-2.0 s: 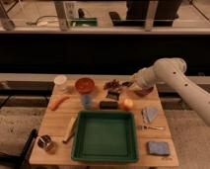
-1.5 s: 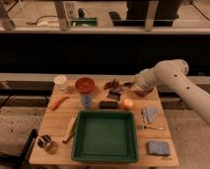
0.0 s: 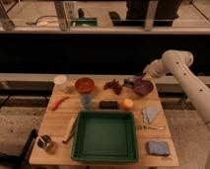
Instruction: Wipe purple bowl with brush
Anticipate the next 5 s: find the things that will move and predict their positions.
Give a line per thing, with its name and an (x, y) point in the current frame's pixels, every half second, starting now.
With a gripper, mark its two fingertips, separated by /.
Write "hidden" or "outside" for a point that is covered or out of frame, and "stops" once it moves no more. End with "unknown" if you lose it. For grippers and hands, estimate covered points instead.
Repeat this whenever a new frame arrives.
black brush: (134, 80) (137, 79) (143, 78) (145, 80) (145, 82) (146, 83) (148, 84) (148, 83) (148, 82) (147, 81) (143, 82)
robot's right gripper: (144, 75)/(144, 73) (148, 74)/(148, 73) (153, 74)/(154, 73) (156, 77)/(156, 76) (154, 78)/(155, 77) (155, 80)/(155, 78) (159, 80)/(159, 79) (160, 80)/(161, 79) (160, 78)/(160, 77) (155, 75)/(155, 74) (152, 75)/(153, 74)

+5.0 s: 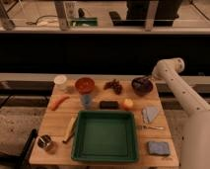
black brush: (143, 82) (145, 84) (147, 84) (149, 82) (144, 81) (142, 83) (144, 85) (144, 83) (144, 82) (141, 81) (141, 82)
robot's right gripper: (152, 75)/(153, 74) (155, 80)/(156, 79) (159, 80)/(159, 79) (160, 78)/(161, 77) (154, 75)/(154, 74) (152, 76)/(152, 75) (155, 81)/(155, 80) (159, 79)/(159, 78) (157, 76)/(158, 75) (151, 75)/(151, 74) (150, 78)/(150, 77)

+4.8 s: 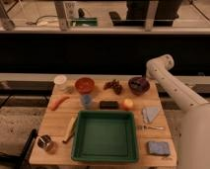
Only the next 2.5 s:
black brush: (139, 82) (143, 82) (147, 82) (142, 81) (144, 82) (137, 83)
robot's right gripper: (149, 76)/(149, 75) (154, 79)/(154, 78) (157, 77)/(157, 76) (153, 74)/(153, 73) (154, 77)/(154, 75) (147, 80)/(147, 70)

